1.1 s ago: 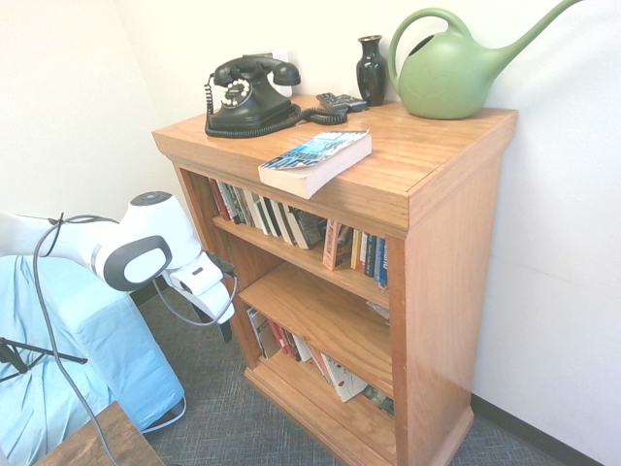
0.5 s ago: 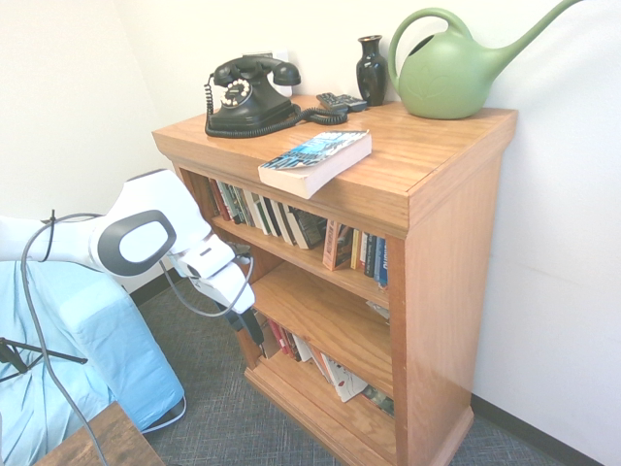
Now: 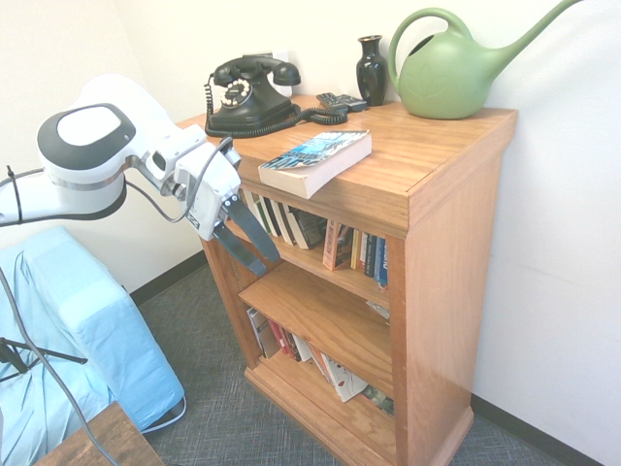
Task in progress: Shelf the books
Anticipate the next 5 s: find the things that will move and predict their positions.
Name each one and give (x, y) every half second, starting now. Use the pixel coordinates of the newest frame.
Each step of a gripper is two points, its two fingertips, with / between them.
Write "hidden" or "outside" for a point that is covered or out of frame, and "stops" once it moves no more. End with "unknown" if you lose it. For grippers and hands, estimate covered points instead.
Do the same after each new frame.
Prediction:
blue paperback book: (316, 161) (316, 161) (316, 161) (316, 161) (317, 161) (319, 161) (300, 159) (226, 179) (207, 248) (245, 272) (268, 257)
gripper: (272, 252)/(261, 267) (259, 189)/(257, 227) (285, 172)/(284, 215) (303, 161)/(302, 204) (310, 162)/(309, 205) (312, 172)/(311, 197) (304, 180)/(303, 190) (208, 213)/(207, 217) (199, 305)/(195, 304) (240, 315)/(236, 314) (268, 294)/(263, 293)

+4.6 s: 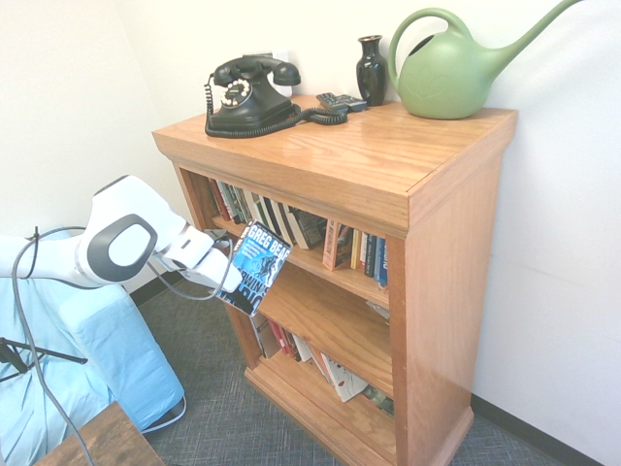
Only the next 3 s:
blue paperback book: (252, 268) (272, 254) (289, 241) (295, 236) (298, 237) (297, 236) (298, 232)
gripper: (247, 309)/(243, 308) (272, 292)/(267, 291) (287, 279)/(283, 278) (294, 270)/(289, 270) (297, 272)/(292, 272) (297, 271)/(292, 271) (298, 262)/(290, 262)

